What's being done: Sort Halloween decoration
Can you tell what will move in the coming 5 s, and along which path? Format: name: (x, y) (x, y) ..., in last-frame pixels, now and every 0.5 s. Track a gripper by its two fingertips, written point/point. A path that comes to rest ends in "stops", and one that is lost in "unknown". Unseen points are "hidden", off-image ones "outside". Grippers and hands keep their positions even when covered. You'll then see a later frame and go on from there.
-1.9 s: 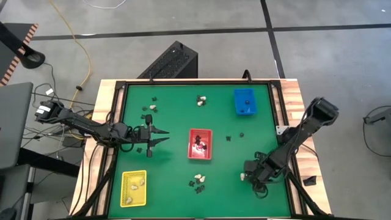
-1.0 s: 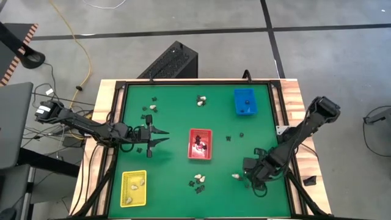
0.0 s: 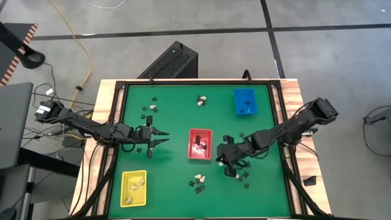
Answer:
white ghost figurine: (221, 163) hidden hidden hidden (218, 165) (194, 166) (165, 179) (147, 184) (142, 187) (139, 185) (137, 183)
robot's left gripper: (169, 135)/(169, 139) (169, 135)/(169, 139) (169, 135)/(169, 139) (169, 135)/(169, 139) (169, 135)/(169, 139) (169, 135)/(169, 139) (169, 136)/(169, 140) (169, 140)/(168, 144) (166, 145)/(165, 149) (161, 138)/(161, 142) (162, 139)/(161, 143)
robot's right gripper: (217, 164)/(217, 162) (220, 172)/(220, 163) (220, 169)/(220, 161) (224, 166)/(224, 161) (217, 168)/(217, 163) (193, 169)/(192, 163) (162, 183)/(160, 178) (146, 189)/(144, 184) (141, 190)/(139, 185) (139, 185)/(137, 180) (138, 182)/(136, 175)

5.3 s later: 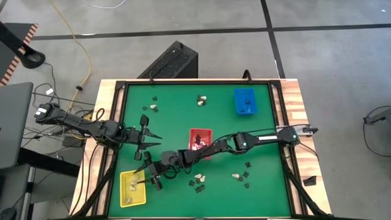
robot's left gripper: (162, 139)/(161, 143) (160, 135)/(159, 139) (162, 133)/(162, 137) (167, 122)/(168, 125) (157, 108)/(159, 110) (155, 109)/(159, 112) (158, 105)/(163, 109) (157, 103)/(162, 106) (160, 104)/(164, 106) (162, 106)/(164, 107) (198, 108)/(200, 109)
robot's right gripper: (137, 183)/(134, 173) (164, 178)/(158, 169) (209, 151)/(204, 142) (228, 134)/(226, 124) stops

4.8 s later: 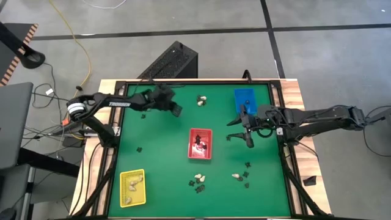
robot's left gripper: (179, 106)/(180, 107) (230, 103)/(231, 105) (246, 100)/(247, 102) (238, 90)/(241, 95) (196, 77)/(198, 83) (197, 88)/(200, 93) (201, 91)/(204, 96) (203, 93)/(205, 98) (201, 98)/(203, 103) (199, 100)/(200, 106) (202, 98)/(204, 103)
robot's right gripper: (228, 135)/(227, 125) (233, 133)/(231, 123) (240, 136)/(238, 125) (240, 138)/(238, 127) (238, 139)/(236, 128) stops

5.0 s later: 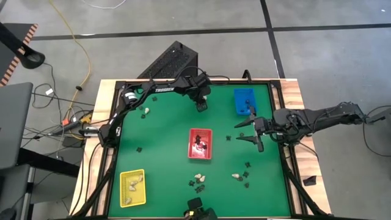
robot's left gripper: (202, 98)/(204, 103) (200, 100)/(201, 104) (199, 100)/(200, 103) (194, 98)/(195, 101) (174, 129)/(174, 133) (146, 178)/(147, 181) (137, 179)/(138, 183) (141, 175)/(142, 182) (158, 123)/(161, 128) (153, 101)/(158, 103) (153, 97)/(158, 99)
robot's right gripper: (236, 138)/(234, 127) (236, 138)/(234, 127) (236, 138)/(234, 127) (236, 138)/(234, 127) (236, 139)/(234, 128) (225, 140)/(223, 129) (217, 136)/(217, 125) stops

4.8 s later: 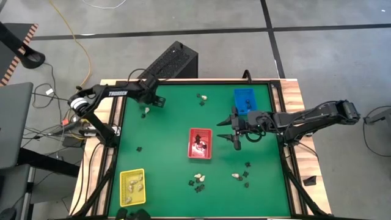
black toy spider: hidden hidden hidden hidden hidden hidden hidden hidden (197, 142) (195, 149) (195, 153)
robot's left gripper: (151, 100)/(156, 102) (153, 93)/(158, 95) (154, 94)/(159, 96) (154, 95)/(159, 97) (155, 98)/(160, 100) (156, 98)/(160, 100) (161, 100)/(161, 100) (188, 125)/(188, 125) (199, 143)/(199, 143) (198, 142)/(199, 146) (191, 128)/(192, 133)
robot's right gripper: (217, 135)/(217, 125) (217, 136)/(217, 126) (217, 136)/(217, 126) (217, 136)/(217, 126) (218, 137)/(217, 127) (218, 139)/(217, 129) (218, 139)/(217, 129) (218, 139)/(217, 129) (218, 139)/(217, 129) (224, 144)/(224, 135) (225, 142)/(228, 133)

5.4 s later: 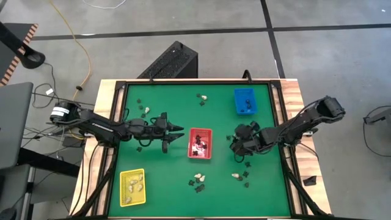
robot's right gripper: (233, 135)/(239, 129) (239, 134)/(246, 130) (237, 135)/(244, 133) (238, 134)/(241, 133) (241, 109)/(245, 108) (240, 102)/(247, 99) (227, 139)/(230, 132) (242, 172)/(243, 163) (249, 171)/(248, 162) stops

